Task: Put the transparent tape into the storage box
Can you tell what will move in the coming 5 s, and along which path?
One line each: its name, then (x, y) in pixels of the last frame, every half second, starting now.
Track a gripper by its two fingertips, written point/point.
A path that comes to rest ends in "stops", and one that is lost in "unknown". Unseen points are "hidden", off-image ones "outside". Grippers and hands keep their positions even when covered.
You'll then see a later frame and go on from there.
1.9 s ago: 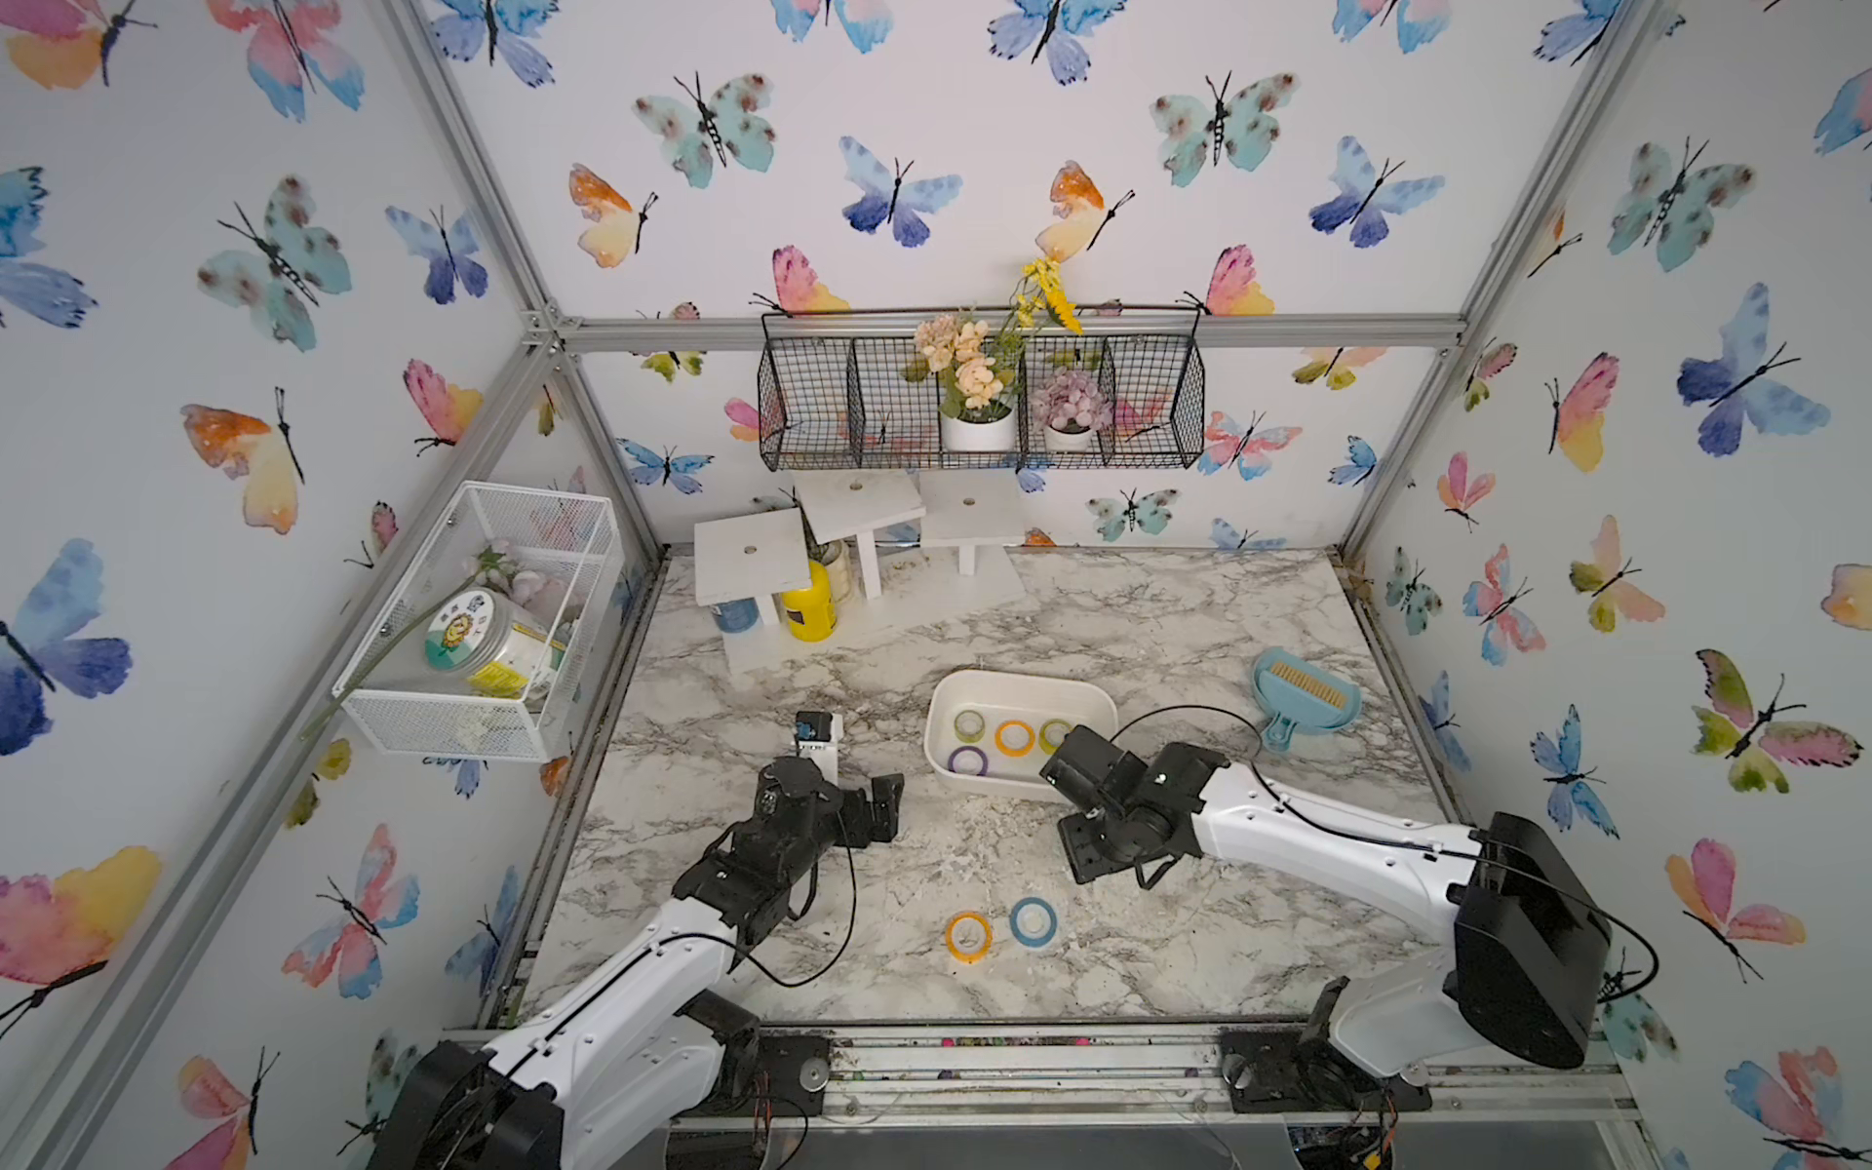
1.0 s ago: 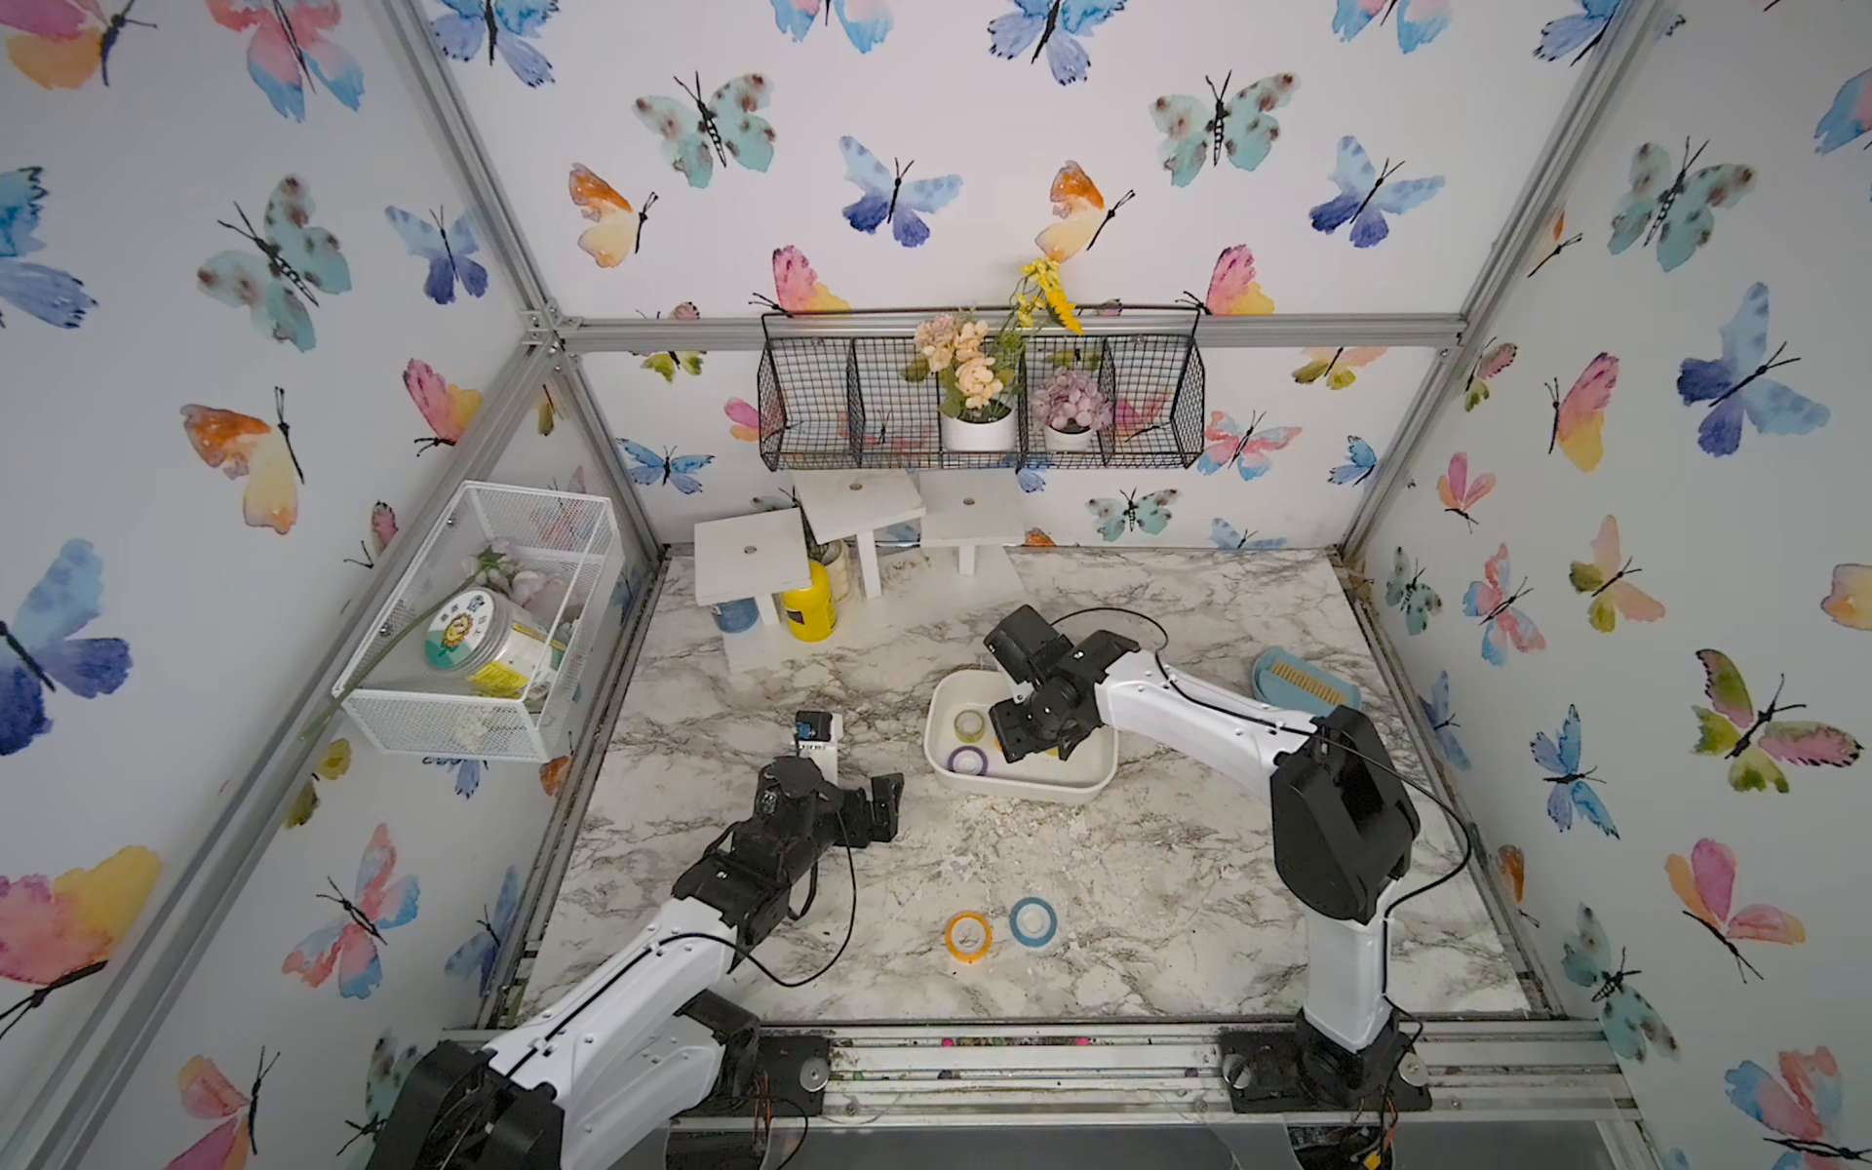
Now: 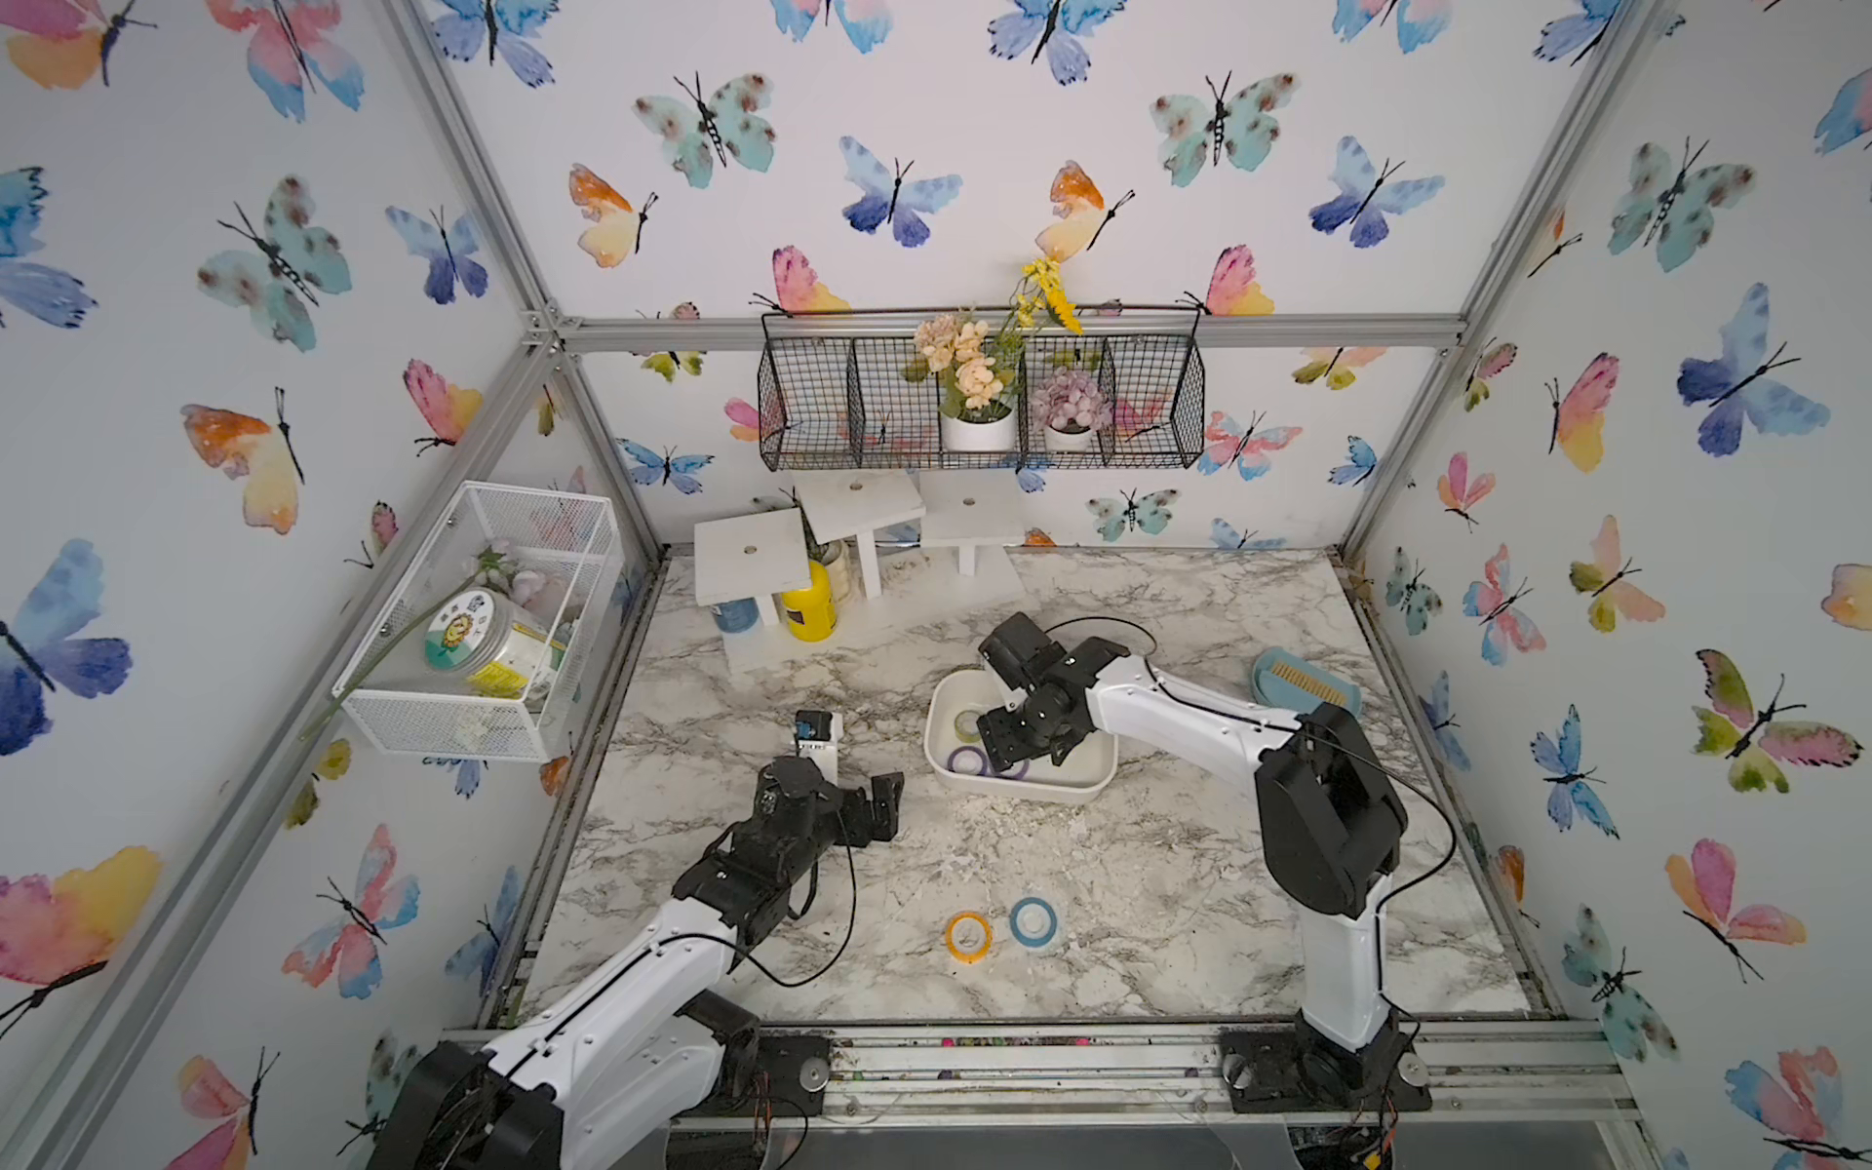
right gripper: (994, 769)/(1027, 737) (1021, 850)/(1034, 808) (1024, 935)/(1036, 894) (1027, 945)/(1038, 904) (1027, 941)/(1038, 906) (1027, 938)/(1038, 907) (1028, 933)/(1040, 903) (1032, 924)/(1044, 895) (1035, 916)/(1047, 886) (1060, 798)/(1076, 773) (1055, 768)/(1075, 747)

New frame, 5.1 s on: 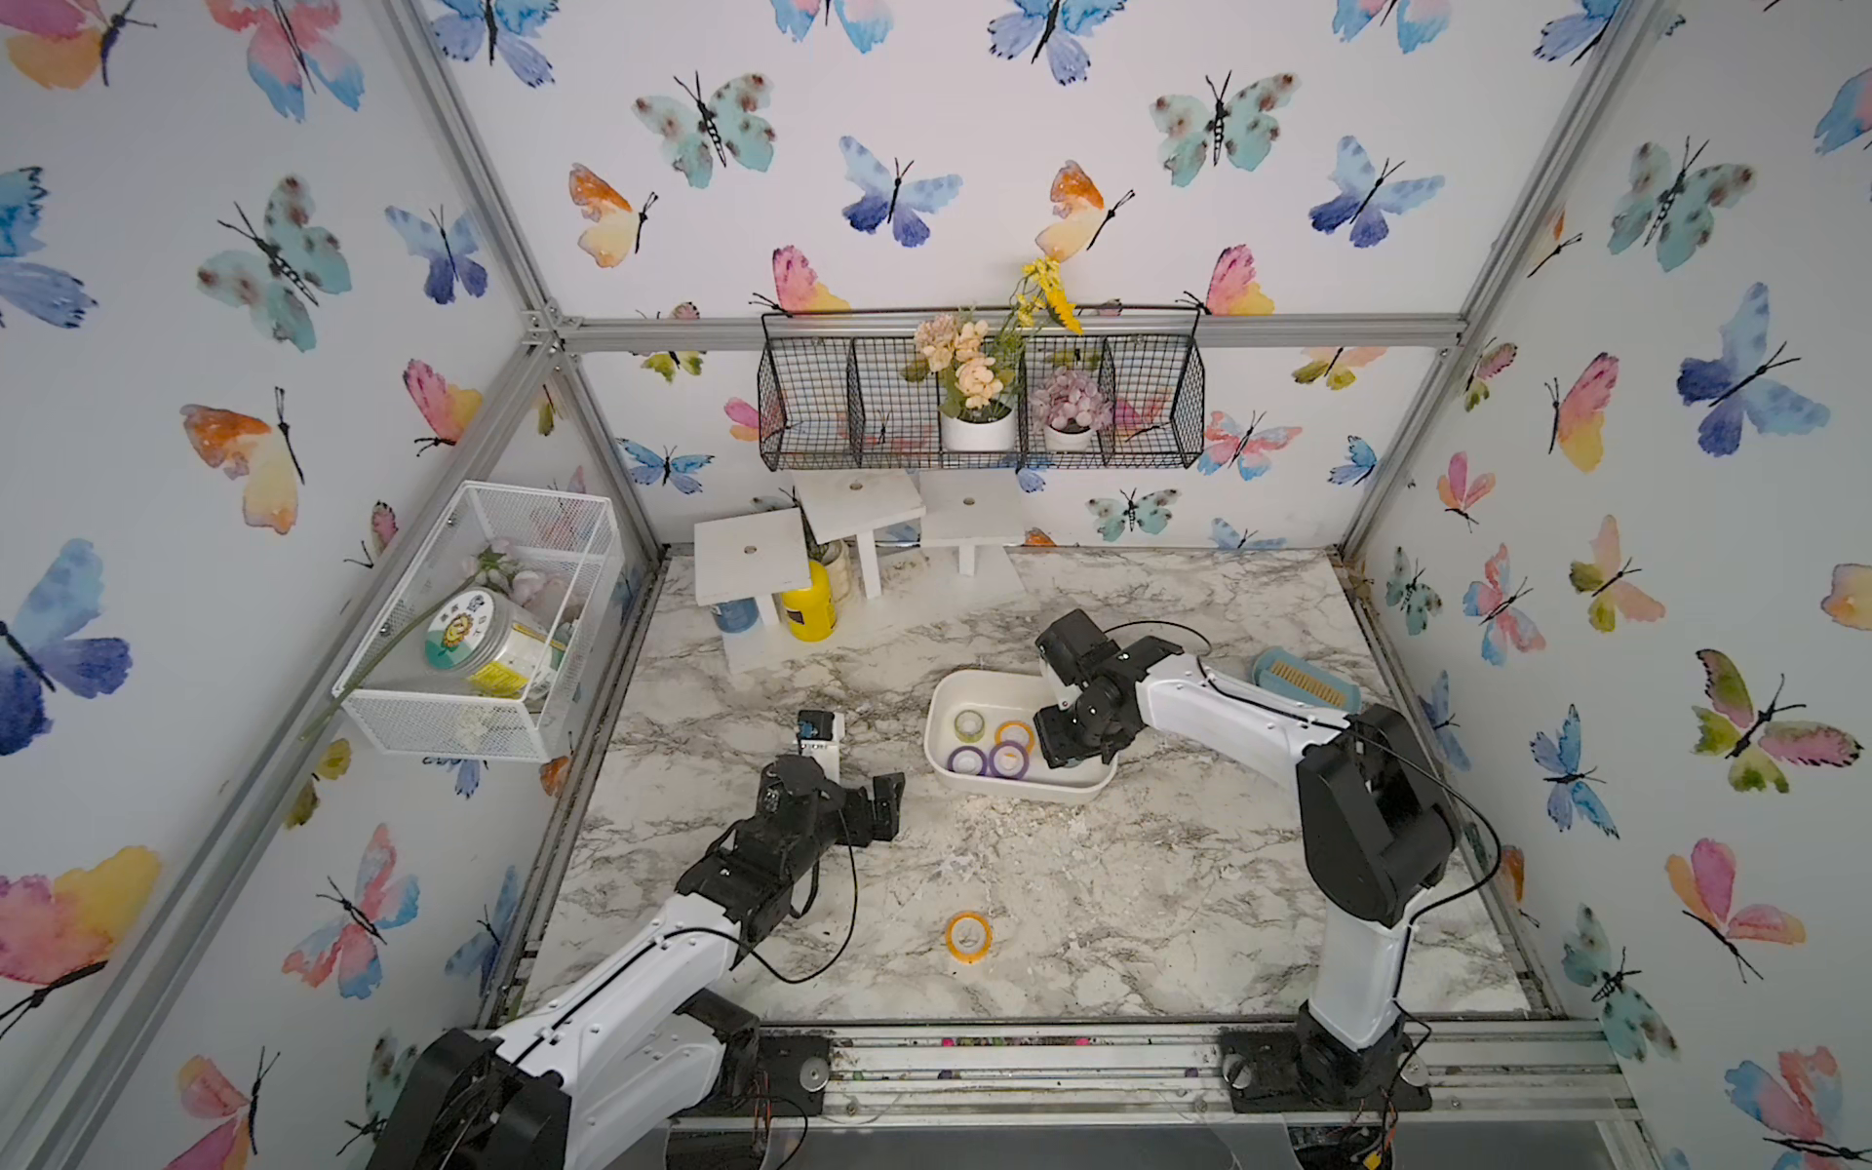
left gripper: (904, 772)/(898, 810) (938, 791)/(927, 830) (973, 809)/(957, 850) (983, 855)/(966, 897) (988, 908)/(970, 952) (979, 916)/(965, 959) (976, 917)/(962, 955) (975, 918)/(963, 948) (978, 904)/(967, 933) (982, 889)/(970, 918) (987, 843)/(984, 870)
right gripper: (1053, 766)/(1073, 746) (1046, 758)/(1069, 733) (1040, 750)/(1065, 719) (1079, 757)/(1097, 725) (1131, 767)/(1138, 735) stops

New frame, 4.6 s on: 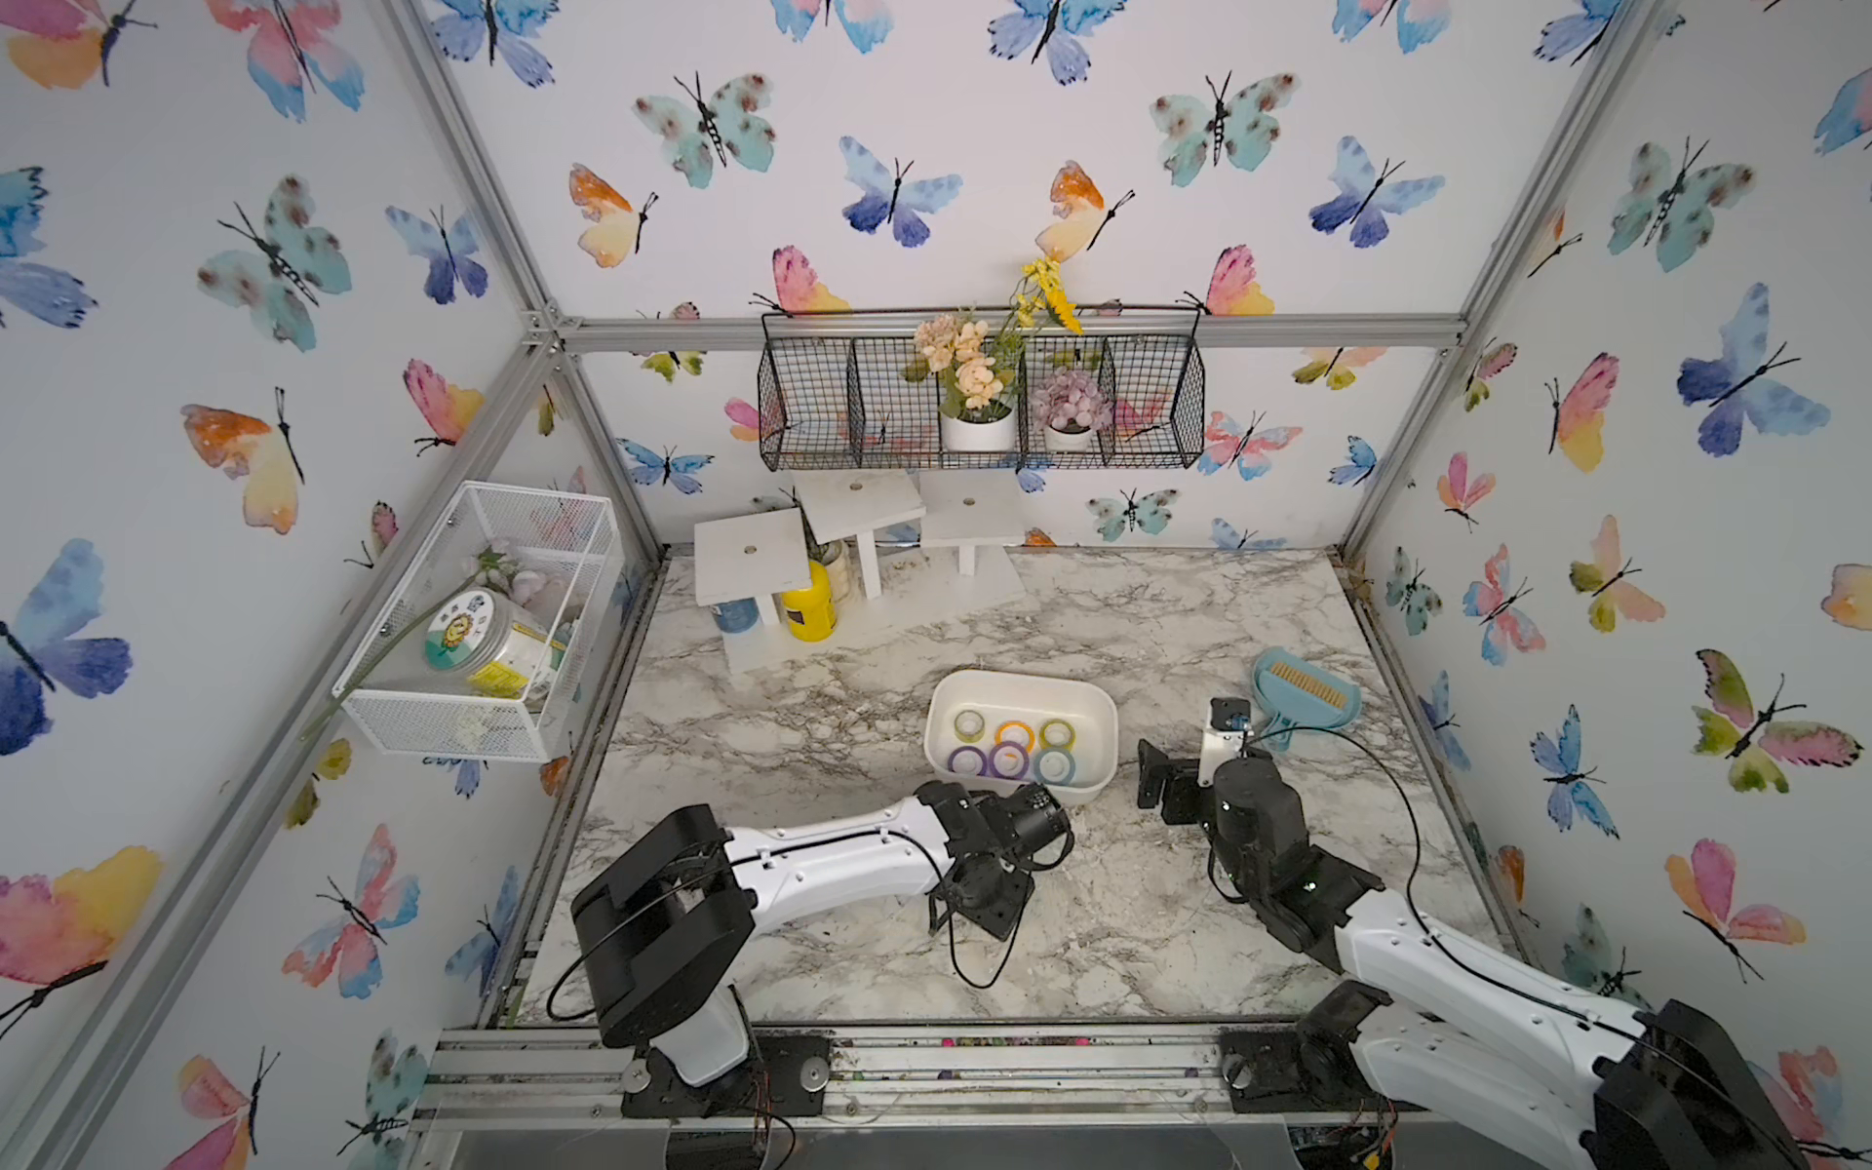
left gripper: (983, 886)/(971, 916) (988, 833)/(988, 859) (993, 779)/(1004, 802) (997, 725)/(1021, 746) (990, 721)/(1026, 746) (1000, 696)/(1024, 725) (909, 713)/(926, 726) (809, 723)/(824, 727) (783, 728)/(795, 734) (790, 725)/(802, 731) (796, 720)/(807, 725)
right gripper: (1138, 772)/(1141, 740) (1140, 770)/(1144, 738) (1142, 768)/(1147, 736) (1144, 766)/(1150, 734) (1144, 766)/(1150, 734) (1146, 762)/(1152, 732) (1155, 753)/(1162, 727) (1165, 741)/(1174, 716) (1190, 729)/(1200, 708) (1216, 724)/(1228, 708) (1225, 727)/(1239, 713)

